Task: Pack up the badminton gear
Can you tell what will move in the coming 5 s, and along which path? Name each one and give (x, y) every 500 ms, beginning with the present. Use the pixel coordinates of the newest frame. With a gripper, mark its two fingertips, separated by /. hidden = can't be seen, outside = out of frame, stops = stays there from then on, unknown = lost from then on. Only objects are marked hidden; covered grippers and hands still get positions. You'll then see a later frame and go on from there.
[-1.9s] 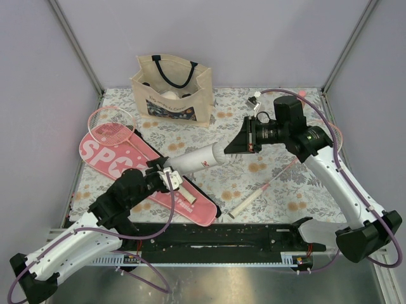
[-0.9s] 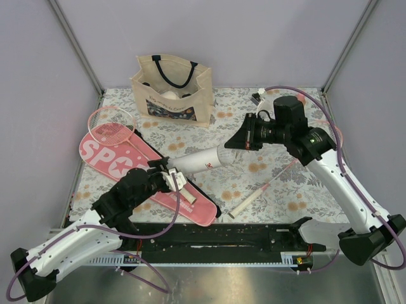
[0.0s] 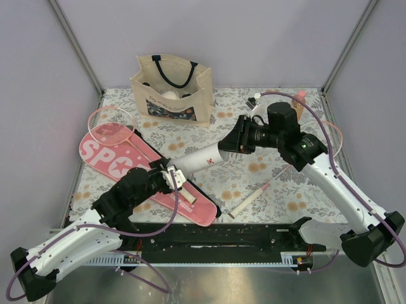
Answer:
white shuttlecock tube: (183, 164) (180, 164) (166, 150) (162, 145) (162, 145) (165, 148) (175, 158) (183, 165) (185, 168) stops
robot's left gripper: (171, 159)/(180, 174) (168, 159)/(178, 174) (147, 149)/(162, 160) (144, 149)/(160, 159) (144, 149)/(160, 159) (146, 149)/(161, 159) (163, 156)/(174, 169) (169, 161)/(177, 176) (174, 162)/(181, 177) stops
robot's right gripper: (217, 146)/(221, 148) (225, 143)/(234, 144) (237, 155)/(247, 156) (235, 153)/(242, 153) (234, 156)/(241, 156) (238, 156)/(238, 156) (236, 142)/(236, 142) (236, 143)/(236, 143) (230, 154)/(230, 154) (227, 157)/(227, 157) (225, 160)/(225, 160)

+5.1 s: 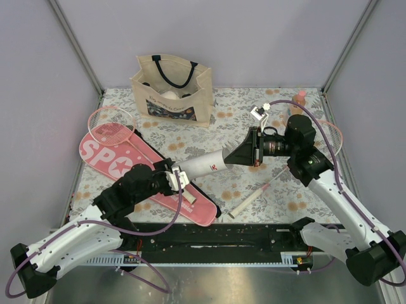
white shuttlecock tube: (186, 170) (185, 170) (184, 170) (184, 170) (187, 166) (191, 160) (193, 156) (196, 152) (204, 144) (224, 124) (241, 109)
robot's left gripper: (176, 163)/(182, 179) (174, 164)/(181, 180) (175, 164)/(182, 180) (176, 167)/(184, 183) (183, 162)/(192, 176) (188, 153)/(199, 165) (192, 147)/(204, 157) (200, 151)/(211, 160) (199, 149)/(214, 161) (187, 152)/(204, 165) (166, 154)/(187, 166)
robot's right gripper: (224, 160)/(224, 160) (221, 160)/(221, 160) (221, 151)/(220, 151) (219, 146)/(219, 146) (223, 125)/(222, 126) (236, 110)/(239, 111) (231, 119)/(237, 117) (206, 130)/(212, 126) (197, 134)/(200, 133) (213, 115)/(217, 117) (238, 92)/(249, 97)

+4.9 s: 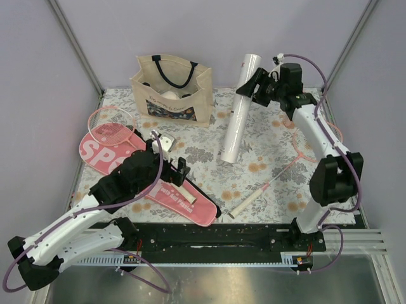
pink badminton racket: (138, 150) (138, 150) (138, 150) (138, 150) (138, 150) (138, 150) (138, 150) (138, 150) (137, 152) (135, 157) (139, 158)
robot's left gripper: (169, 155)/(189, 167) (154, 152)/(176, 162) (152, 153)/(175, 162) (150, 152)/(173, 160) (144, 157)/(167, 155) (137, 160)/(153, 148) (143, 164)/(150, 156) (149, 163)/(152, 159) (151, 163)/(152, 162) (147, 164)/(148, 164) (152, 169)/(153, 169)
robot's right gripper: (237, 92)/(247, 98) (242, 95)/(253, 103) (250, 92)/(258, 103) (257, 95)/(265, 108) (255, 96)/(266, 109) (228, 130)/(242, 137) (215, 142)/(228, 146) (210, 160)/(226, 160) (206, 164)/(223, 163) (194, 173)/(208, 169) (169, 189)/(180, 187)

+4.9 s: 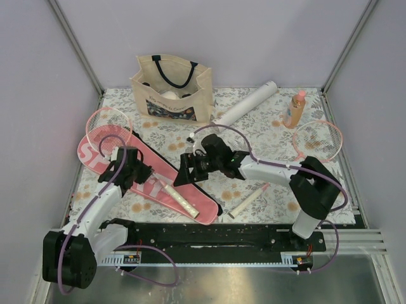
pink badminton racket: (138, 158) (142, 158) (142, 158) (149, 159) (167, 133) (189, 104) (210, 94) (220, 93) (226, 93) (223, 94) (197, 129)
robot's left gripper: (151, 170)/(152, 170) (155, 170)/(155, 170) (154, 170)/(154, 170) (146, 175)/(155, 161) (127, 174)/(136, 162) (136, 173)/(143, 162) (166, 160)/(171, 153) (173, 172)/(178, 165) (174, 174)/(177, 171) (174, 174)/(174, 174) (165, 178)/(165, 178)
robot's right gripper: (174, 185)/(186, 182) (164, 191)/(172, 190) (164, 191)/(169, 191) (170, 192)/(173, 191) (185, 177)/(188, 176) (203, 161)/(206, 160) (223, 159)/(227, 157) (231, 160)/(235, 158) (233, 161)/(237, 159) (232, 162)/(235, 160) (224, 186)/(226, 184)

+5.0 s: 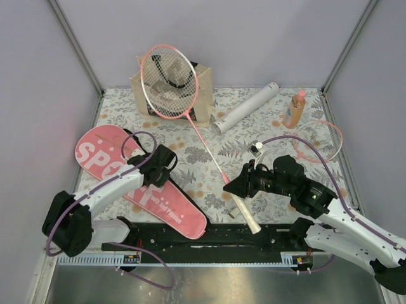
pink badminton racket: (196, 130) (208, 171) (202, 185) (197, 199) (187, 192) (178, 183) (176, 178) (167, 182) (155, 170) (156, 169) (159, 170)
pink racket cover: (139, 179) (138, 180) (143, 179) (147, 179) (149, 180) (149, 181) (145, 182) (145, 182) (146, 182) (146, 178) (146, 175)
robot's left gripper: (165, 178)/(165, 178) (162, 178)/(162, 178) (164, 179)/(164, 179) (169, 177)/(169, 177) (170, 180)/(170, 180) (171, 184)/(171, 184) (165, 188)/(165, 188) (165, 186)/(165, 186) (167, 187)/(167, 187) (165, 184)/(165, 184) (164, 188)/(167, 184)
robot's right gripper: (224, 187)/(227, 185) (237, 216)/(239, 214) (236, 231)/(238, 230) (230, 234)/(232, 234) (217, 224)/(219, 224) (207, 212)/(209, 212) (206, 209)/(209, 209) (197, 213)/(199, 212) (177, 198)/(179, 198) (172, 197)/(175, 197) (167, 196)/(170, 196)

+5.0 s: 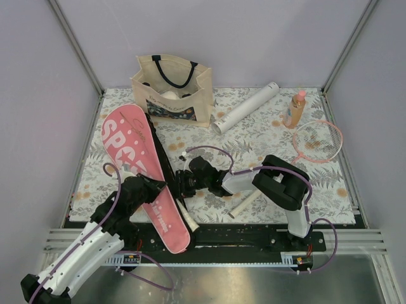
robot's left gripper: (164, 185)/(166, 183) (160, 194)/(169, 186) (164, 187)/(164, 187) (163, 189)/(163, 189) (163, 190)/(163, 190) (163, 191)/(163, 191) (164, 192)/(164, 192) (164, 191)/(164, 191) stops
robot's right gripper: (167, 197)/(171, 197) (167, 193)/(170, 193) (163, 194)/(167, 194) (160, 197)/(163, 198) (169, 196)/(177, 196) (171, 209)/(174, 209) (168, 216)/(172, 217) (165, 218)/(170, 218) (180, 208)/(186, 209) (227, 178)/(237, 185) (261, 182)/(271, 192)

